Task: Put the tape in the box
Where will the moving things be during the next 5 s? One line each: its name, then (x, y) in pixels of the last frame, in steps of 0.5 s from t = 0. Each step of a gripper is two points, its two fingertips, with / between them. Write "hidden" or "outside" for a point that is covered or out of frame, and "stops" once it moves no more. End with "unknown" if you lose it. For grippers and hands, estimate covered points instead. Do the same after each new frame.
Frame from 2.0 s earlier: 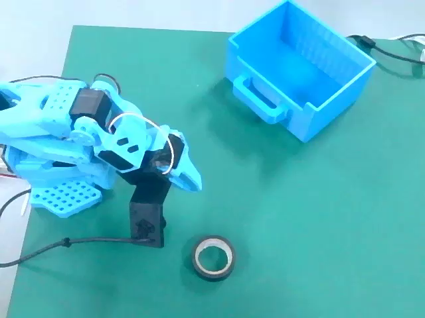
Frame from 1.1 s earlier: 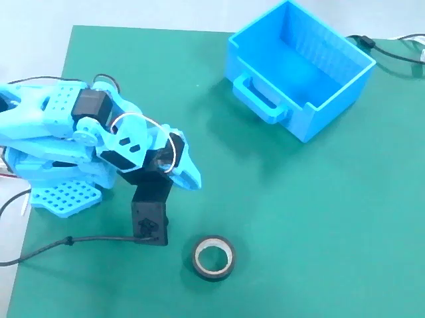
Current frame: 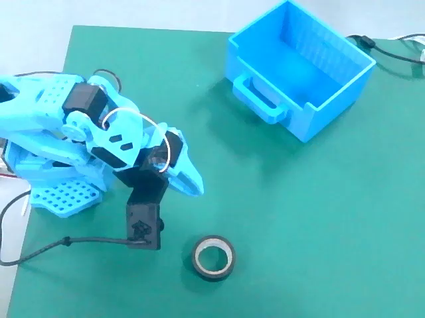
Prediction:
black tape roll: (213, 258) (213, 258) (213, 258) (213, 258) (213, 258) (213, 258) (213, 258) (213, 258) (210, 254) (207, 250) (212, 248)
gripper: (200, 193)/(200, 193) (181, 196)/(182, 197) (165, 211)/(166, 211) (166, 230)/(167, 231) (170, 240)/(178, 245) (176, 241)/(198, 252) (183, 235)/(210, 246) (183, 243)/(209, 255) (182, 243)/(194, 248) (182, 242)/(183, 243) (192, 246)/(193, 246)

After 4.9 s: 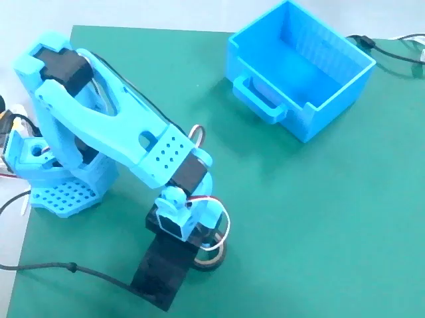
black tape roll: (206, 249) (257, 211) (306, 98) (308, 42) (304, 46) (305, 45) hidden hidden hidden hidden (301, 79)
gripper: (187, 244)/(189, 245) (236, 221)/(238, 221) (286, 97)/(288, 96) (293, 55)/(295, 54) (286, 63)/(287, 62) (291, 54)/(292, 53) (290, 53)/(293, 51) (290, 56)/(316, 38) (294, 61)/(321, 44) (309, 58)/(337, 40) (280, 82)/(313, 67)

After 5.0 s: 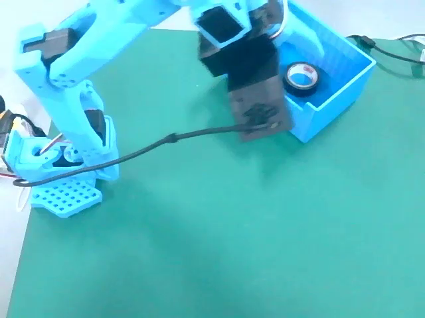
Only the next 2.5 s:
gripper: (284, 79)/(317, 63) (229, 115)/(259, 104) (218, 167)/(242, 162) (203, 185)/(223, 182) (199, 191)/(213, 189) (197, 196)/(198, 196)

